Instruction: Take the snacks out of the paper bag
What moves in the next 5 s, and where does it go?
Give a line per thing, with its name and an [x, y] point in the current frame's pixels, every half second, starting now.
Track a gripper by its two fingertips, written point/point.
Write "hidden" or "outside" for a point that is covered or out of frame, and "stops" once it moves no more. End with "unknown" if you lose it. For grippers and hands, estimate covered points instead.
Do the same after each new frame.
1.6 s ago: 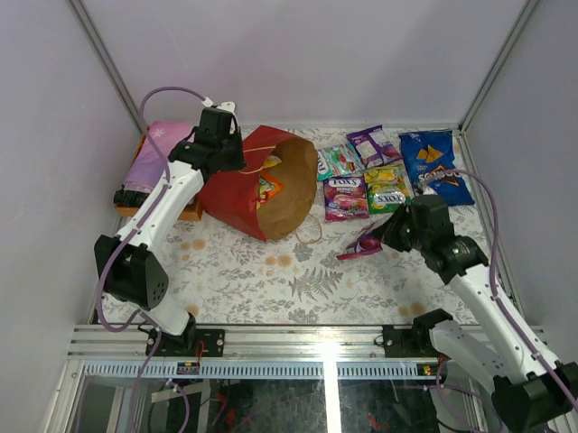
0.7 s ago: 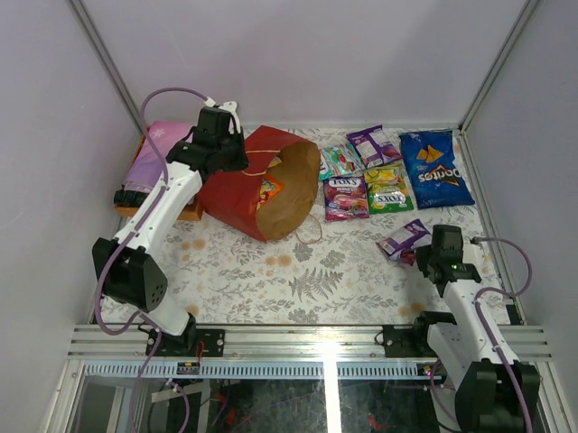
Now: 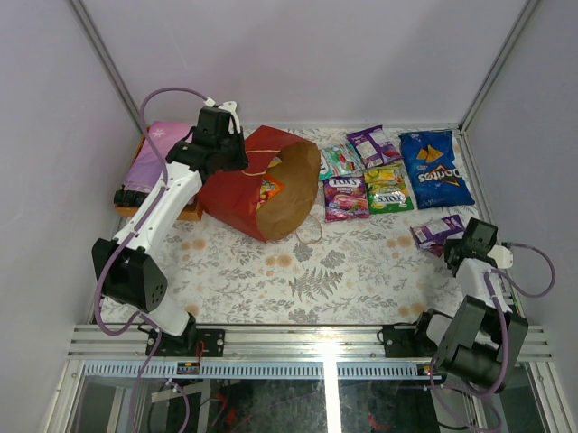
red paper bag: [259, 184] [259, 184] [259, 184] [259, 184] [257, 182] [252, 179] [246, 178] [241, 178] [245, 189] [243, 194] [240, 198]
orange candy packet: [264, 189] [264, 189] [264, 189] [264, 189] [264, 189] hidden hidden hidden [258, 199] hidden hidden
small yellow snack bar: [269, 163] [269, 163] [269, 163] [269, 163] [269, 163] hidden hidden hidden [254, 176] hidden hidden
robot's left gripper: [247, 162]/[247, 162] [247, 162]/[247, 162] [248, 163]/[248, 163] [249, 163]/[249, 163] [251, 164]/[251, 164] [252, 162]/[252, 162] [254, 163]/[254, 163] [253, 163]/[253, 163] [226, 155]/[226, 155] [230, 165]/[230, 165] [229, 171]/[229, 171]
robot's right gripper: [447, 249]/[447, 249] [451, 222]/[450, 251] [426, 177]/[436, 206] [295, 173]/[311, 187] [273, 153]/[277, 167] [258, 163]/[264, 178] [252, 159]/[256, 172] [255, 177]/[255, 177] [252, 151]/[255, 156] [240, 174]/[246, 183] [228, 184]/[232, 190]

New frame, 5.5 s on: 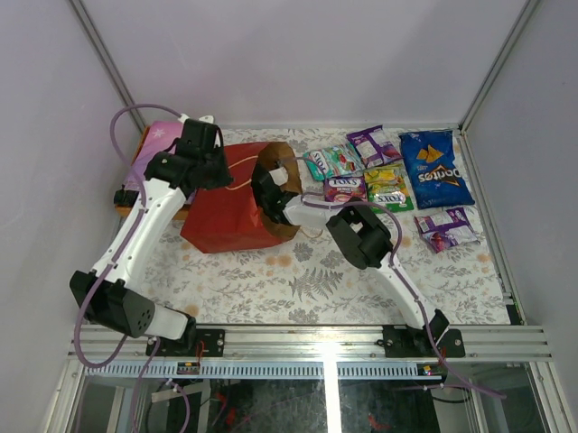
red paper bag: [240, 198] [239, 196] [238, 198] [235, 204] [236, 213] [239, 215] stops
green candy packet: hidden hidden hidden hidden [239, 226] [239, 229] [238, 230] [238, 230] [241, 227] [264, 218] [336, 225]
robot's left gripper: [230, 180]/[230, 180] [241, 181]/[241, 181] [235, 176]/[235, 176] [220, 169]/[220, 169] [221, 187]/[221, 187] [226, 205]/[226, 205] [226, 208]/[226, 208] [227, 209]/[227, 209] [227, 209]/[227, 209] [225, 202]/[225, 202] [225, 198]/[225, 198]
robot's right gripper: [227, 177]/[238, 193] [224, 179]/[230, 186] [247, 185]/[247, 185] [262, 181]/[262, 181] [245, 230]/[248, 231] [243, 228]/[260, 238] [232, 214]/[242, 225] [232, 223]/[240, 233] [234, 226]/[234, 226] [274, 212]/[274, 212] [347, 214]/[347, 214]

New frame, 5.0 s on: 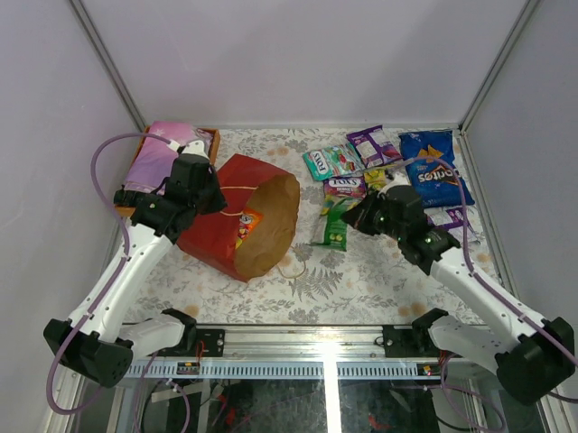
green candy packet: [334, 223] [365, 251] [390, 248] [387, 239] [384, 241] stops
orange candy packet: [243, 225] [243, 225] [243, 225] [243, 225] [241, 225] [238, 225] hidden hidden [231, 247] [292, 219] [313, 159]
robot's left gripper: [224, 198]/[224, 198] [225, 204]/[225, 204] [228, 206]/[228, 206] [225, 207]/[225, 207] [220, 210]/[220, 210] [219, 210]/[219, 210] [219, 210]/[219, 210] [221, 213]/[221, 213] [219, 213]/[219, 213] [220, 205]/[220, 205] [219, 201]/[219, 201]
robot's right gripper: [342, 216]/[342, 216] [382, 263]/[382, 263] [404, 262]/[404, 262] [383, 210]/[397, 232] [295, 208]/[314, 218] [236, 229]/[252, 237] [230, 238]/[248, 247] [216, 234]/[229, 246] [229, 246]/[229, 246] [283, 254]/[283, 254] [332, 163]/[332, 163]

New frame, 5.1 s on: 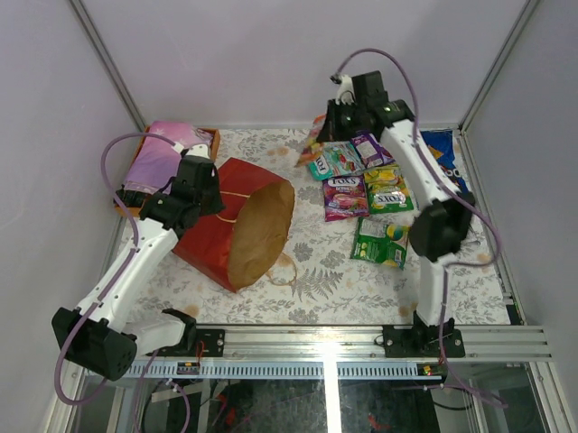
red paper bag: [235, 225] [235, 225] [235, 225] [235, 224] [234, 223] [231, 223] [230, 223] [229, 224] [225, 226] [220, 224] [217, 223]
orange candy packet: [313, 141] [299, 151] [288, 160] stops
small yellow snack bar: hidden hidden hidden hidden hidden hidden hidden [240, 210] [262, 218] [301, 231] hidden
robot's left gripper: [218, 201]/[218, 201] [219, 203]/[219, 203] [219, 203]/[219, 203] [219, 202]/[219, 202] [221, 207]/[221, 207] [224, 215]/[224, 215] [224, 216]/[224, 216] [219, 214]/[219, 214] [205, 206]/[205, 206] [187, 178]/[187, 178] [170, 177]/[170, 177]
robot's right gripper: [318, 140]/[318, 140] [286, 160]/[302, 164] [323, 153]/[347, 160] [267, 230]/[285, 236] [236, 209]/[243, 223] [224, 202]/[231, 220] [210, 204]/[220, 223] [213, 212]/[213, 212] [242, 227]/[242, 227] [301, 244]/[301, 244] [302, 244]/[325, 242]

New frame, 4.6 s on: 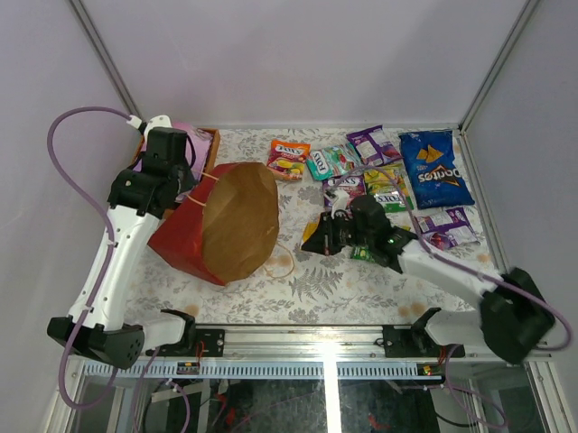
red paper bag: [219, 224] [217, 223] [215, 223] [218, 221] [222, 219] [223, 216] [224, 207] [215, 201] [217, 199] stops
robot's left gripper: [182, 178]/[182, 178] [168, 176]/[168, 176] [169, 176]/[169, 176] [167, 175]/[167, 175] [165, 176]/[165, 176] [156, 175]/[156, 175] [144, 178]/[160, 169] [131, 172]/[165, 153] [132, 165]/[166, 146] [137, 162]/[170, 144] [139, 161]/[173, 143]
robot's right gripper: [303, 247]/[303, 247] [302, 230]/[325, 228] [276, 246]/[292, 243] [267, 242]/[267, 242] [234, 187]/[234, 187] [225, 182]/[225, 182] [231, 170]/[249, 166] [292, 107]/[310, 110] [297, 139]/[316, 144] [280, 172]/[295, 170] [281, 172]/[300, 167]

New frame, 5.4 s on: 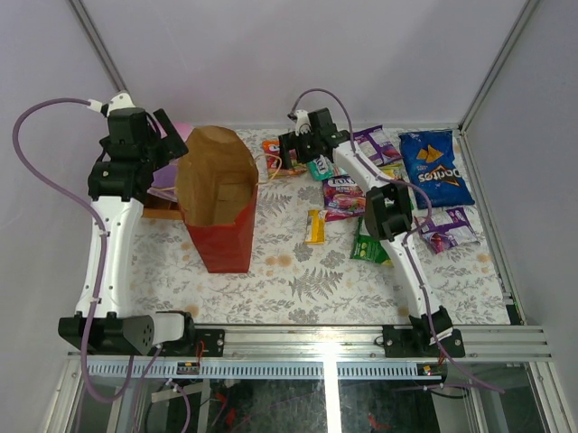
small yellow snack bar: [315, 226] [315, 226] [315, 226] [315, 226] [315, 226] [315, 226] [306, 215] [300, 206] [303, 202] stops
teal candy packet: [334, 162] [333, 162] [332, 157] [330, 152] stops
robot's left gripper: [143, 160]/[177, 143] [142, 159]/[176, 142] [145, 162]/[179, 145] [141, 164]/[175, 146] [147, 172]/[181, 155] [153, 177]/[186, 162] [153, 177]/[186, 162] [154, 178]/[187, 163] [155, 181]/[188, 166] [161, 182]/[193, 168] [161, 182]/[193, 168]
robot's right gripper: [277, 165]/[296, 158] [323, 132]/[349, 128] [324, 169]/[348, 163] [324, 166]/[349, 163] [295, 206]/[312, 201] [309, 239]/[323, 236] [297, 227]/[309, 224] [299, 214]/[311, 210] [311, 181]/[339, 171] [369, 242]/[400, 249] [362, 241]/[391, 247]

